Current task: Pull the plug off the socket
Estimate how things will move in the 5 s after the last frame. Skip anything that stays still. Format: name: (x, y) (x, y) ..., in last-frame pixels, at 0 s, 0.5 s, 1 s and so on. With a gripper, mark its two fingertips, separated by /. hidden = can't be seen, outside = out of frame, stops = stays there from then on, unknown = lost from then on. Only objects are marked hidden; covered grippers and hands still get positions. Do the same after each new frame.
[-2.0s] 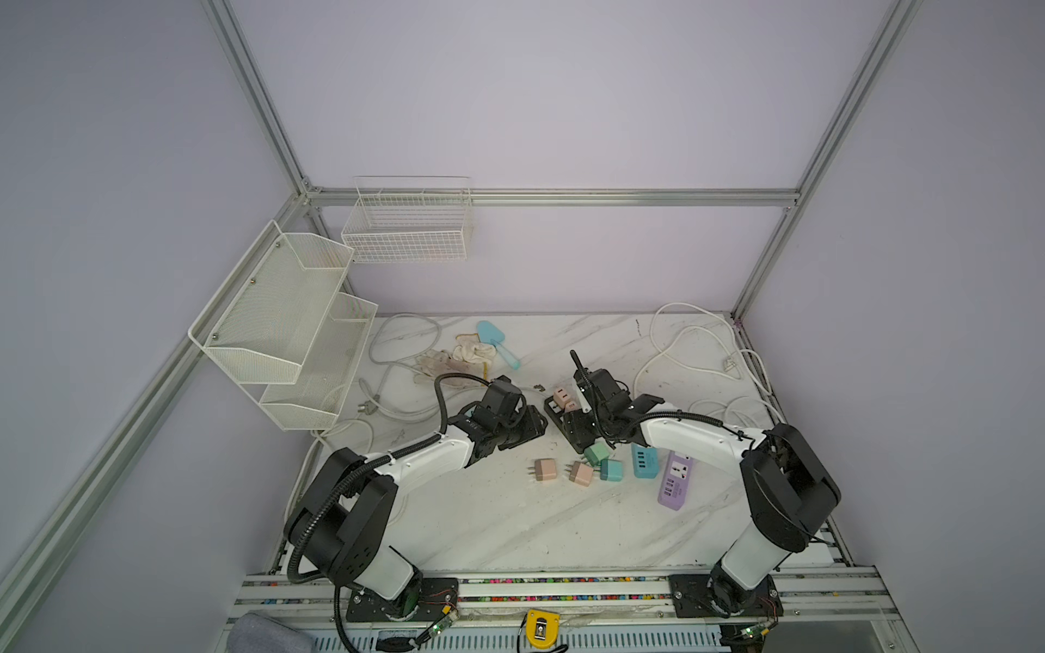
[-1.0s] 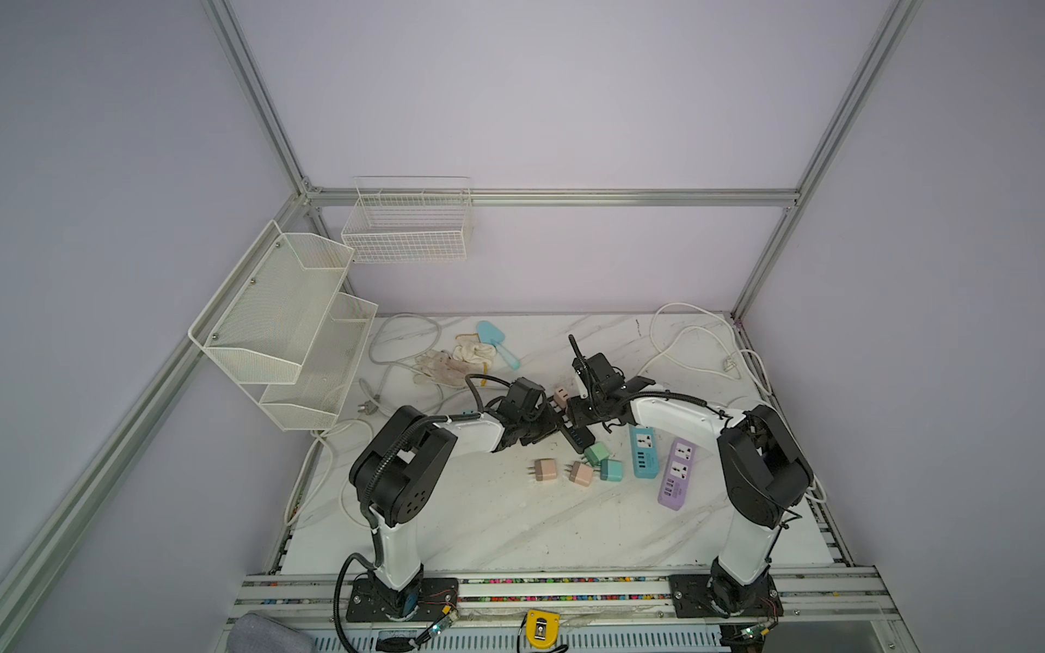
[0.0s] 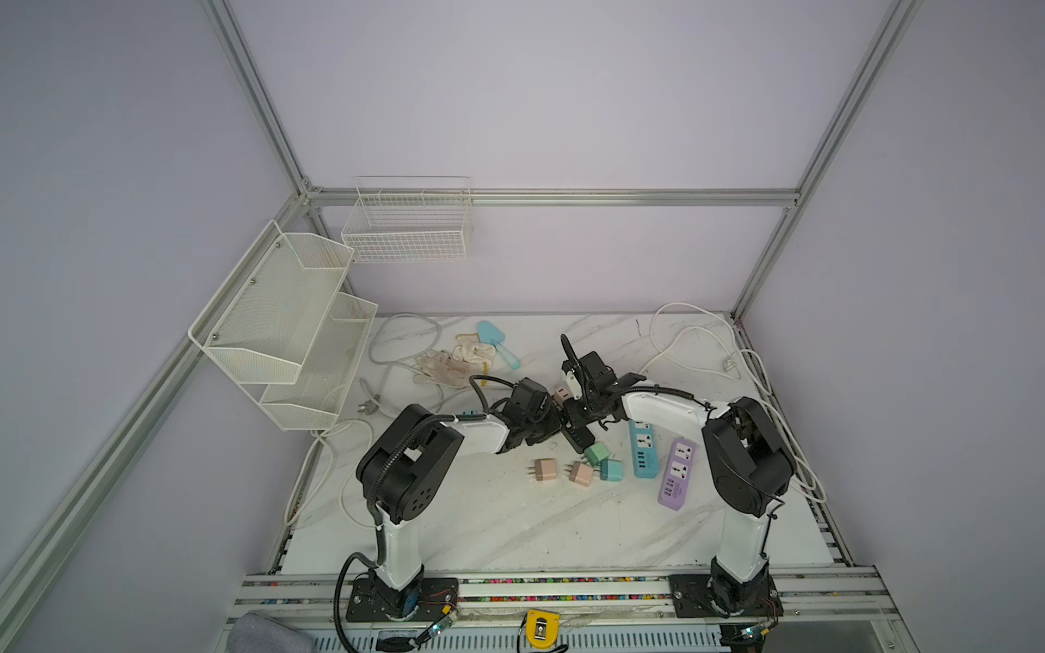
robot's left gripper: (559, 426)/(567, 422) (557, 428)/(565, 423) (558, 428)/(565, 424) (558, 431)/(565, 427) (560, 432)/(567, 428) (553, 441)/(562, 436) (552, 419)/(562, 413) (538, 425)/(552, 418) stops
robot's right gripper: (567, 416)/(577, 412) (568, 415)/(577, 412) (568, 416)/(578, 412) (568, 415)/(578, 412) (572, 410)/(582, 407) (597, 399)/(608, 398) (606, 416)/(615, 419) (603, 418)/(611, 423) (598, 421)/(606, 426) (598, 424)/(607, 429) (601, 413)/(623, 423)

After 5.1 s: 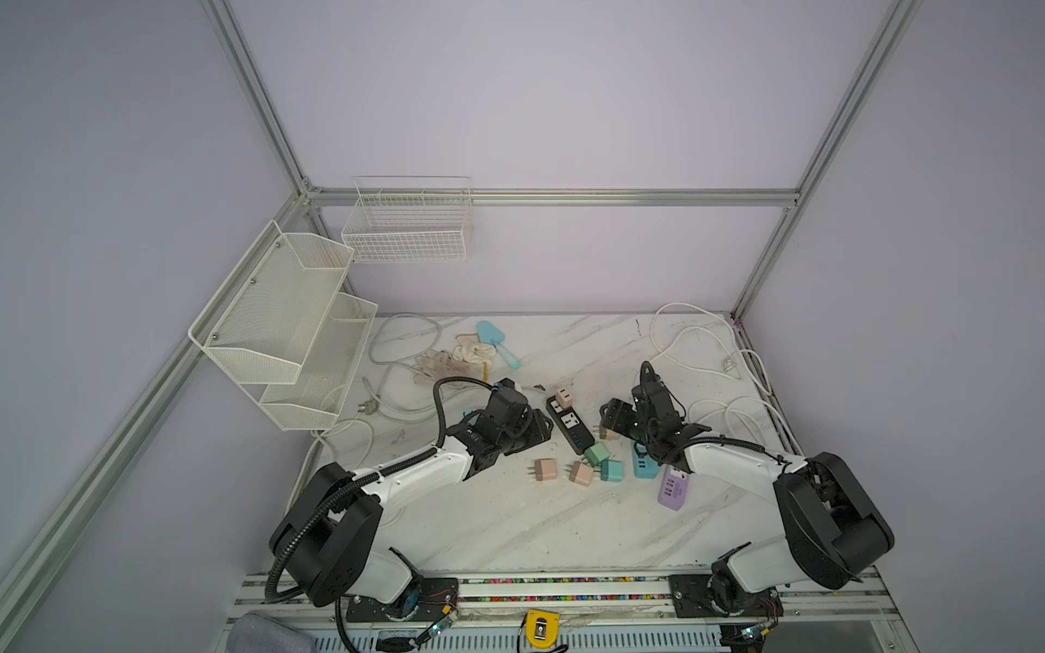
pink plug: (563, 397) (563, 397) hidden hidden hidden hidden hidden hidden hidden hidden (598, 374)
robot's right gripper: (602, 409)/(626, 419) (597, 386)/(624, 390) (558, 400)/(584, 395) (554, 404)/(574, 398) (557, 404)/(569, 399) (557, 404)/(567, 400) (557, 403)/(566, 399) (556, 403)/(566, 399) (556, 401)/(566, 397) (560, 398)/(569, 394) (592, 372)/(602, 372)

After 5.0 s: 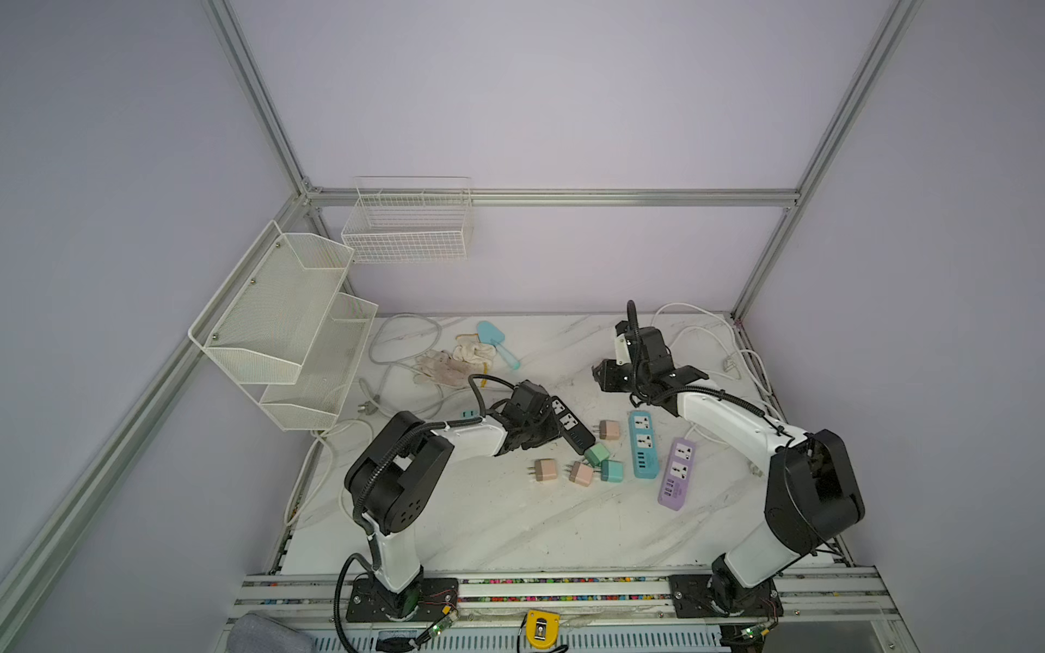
pink plug: (598, 374) (596, 380) (598, 390) (599, 397) (599, 397) (599, 397) hidden hidden hidden (599, 397) (599, 397)
orange power strip: hidden (491, 429) hidden hidden hidden hidden hidden (491, 429) (489, 430) (484, 433) (473, 444)
green plug: hidden hidden hidden hidden hidden hidden hidden hidden (488, 416) (484, 418) (472, 430)
robot's left gripper: (554, 431)/(564, 427) (551, 415)/(564, 410) (531, 410)/(549, 405) (522, 420)/(541, 416) (519, 424)/(538, 420) (517, 422)/(535, 418) (493, 413)/(513, 408) (466, 421)/(486, 414) (455, 436)/(475, 427) (453, 434)/(472, 425) (445, 449)/(463, 440)
robot's right gripper: (594, 373)/(604, 373) (593, 379)/(602, 383) (593, 385)/(600, 390) (591, 392)/(598, 397) (590, 392)/(600, 399) (589, 391)/(612, 404) (591, 385)/(622, 398) (530, 396)/(563, 390) (506, 431)/(535, 418) (500, 435)/(523, 421) (482, 471)/(503, 450)

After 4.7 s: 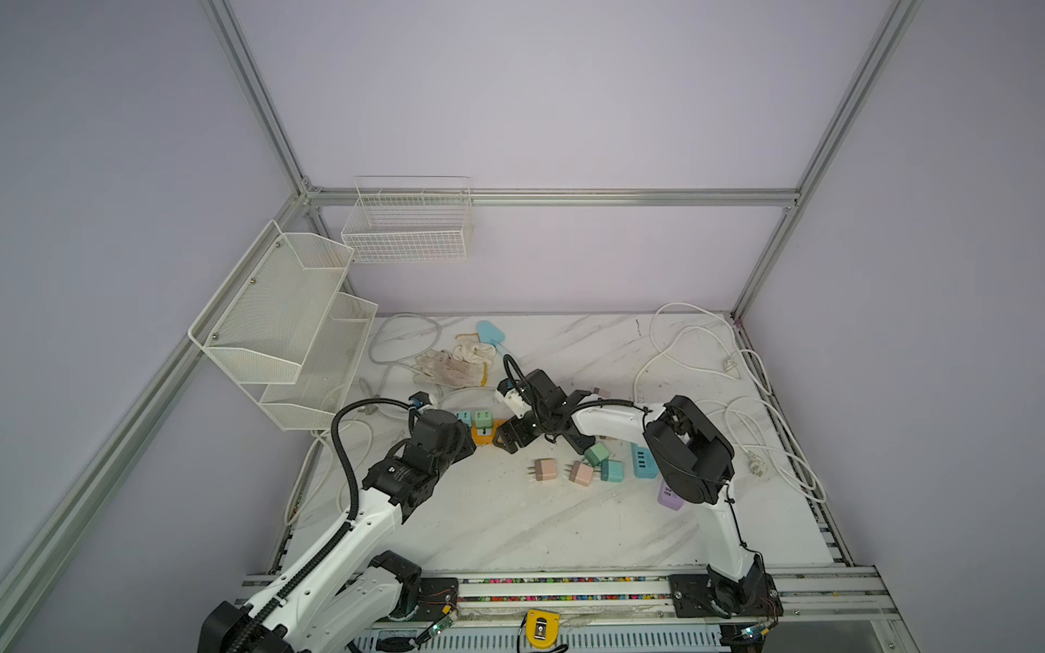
orange power strip: (482, 434) (469, 449) (467, 452) (467, 452) (467, 451) (467, 452) (477, 457) stops
green plug: (482, 420) (467, 436) (465, 436) (465, 436) (465, 436) hidden hidden hidden hidden hidden hidden
robot's left gripper: (450, 437)/(469, 428) (442, 456)/(459, 446) (434, 457)/(447, 446) (439, 461)/(450, 450) (445, 461)/(454, 450) (448, 470)/(456, 459) (455, 464)/(462, 454) (465, 465)/(472, 455) stops
robot's right gripper: (493, 445)/(515, 428) (485, 474)/(507, 452) (475, 445)/(495, 425) (463, 445)/(479, 427) (459, 446)/(470, 431) (461, 447)/(467, 437) (472, 451)/(479, 442) stops

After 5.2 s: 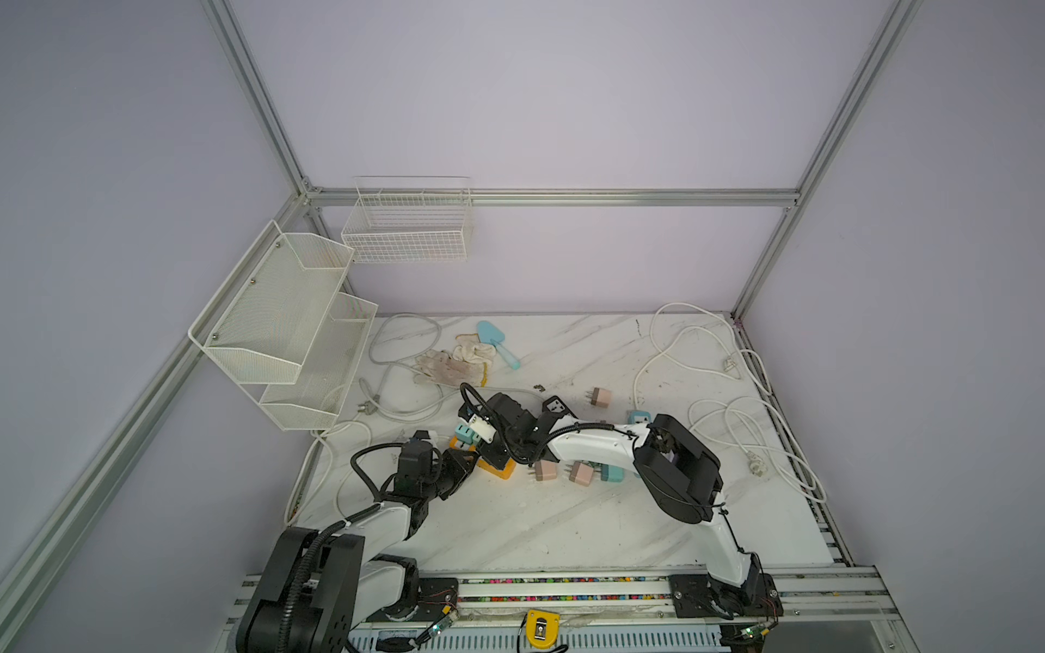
green plug: hidden hidden hidden (487, 436) (502, 415) (518, 417) (521, 423) (523, 424) (524, 424) hidden hidden
robot's left gripper: (472, 464)/(477, 458) (473, 464)/(477, 458) (473, 464)/(477, 459) (474, 465)/(478, 459) (475, 468)/(480, 461) (483, 468)/(490, 461) (481, 473)/(492, 465) (476, 473)/(488, 465) (470, 472)/(483, 463) (451, 461)/(465, 451) (446, 449)/(458, 439)
robot's right gripper: (477, 451)/(484, 442) (478, 450)/(484, 441) (478, 451)/(485, 442) (481, 438)/(488, 428) (499, 417)/(508, 412) (514, 419)/(523, 419) (516, 421)/(525, 421) (517, 422)/(529, 423) (521, 416)/(545, 416) (501, 422)/(526, 413) (474, 437)/(493, 420)

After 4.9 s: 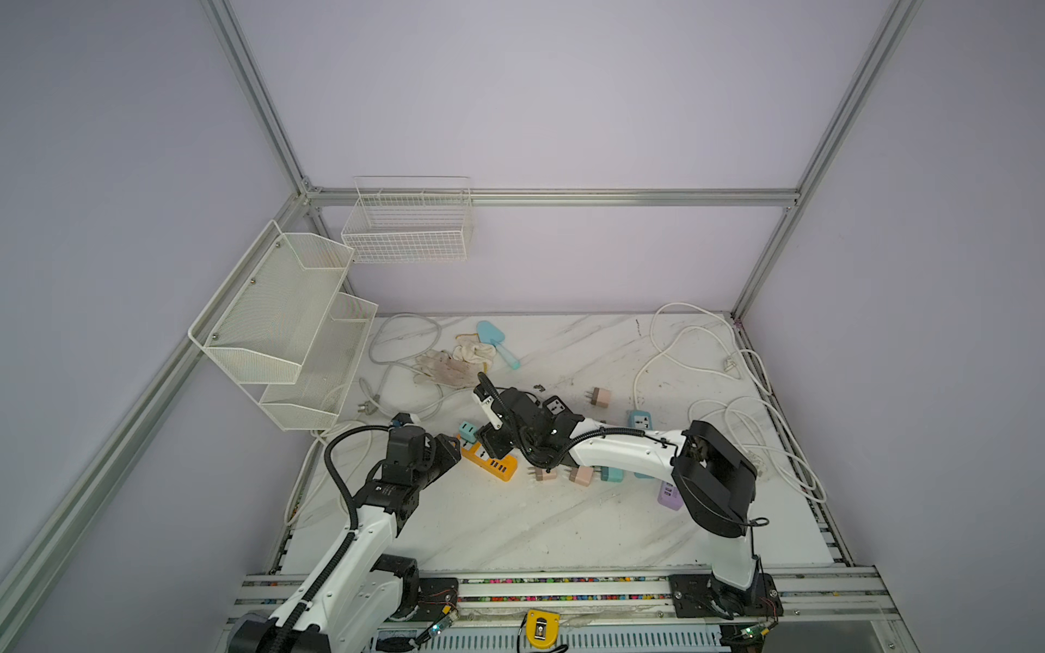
robot's right gripper: (475, 435)/(495, 419) (466, 441)/(481, 425) stops

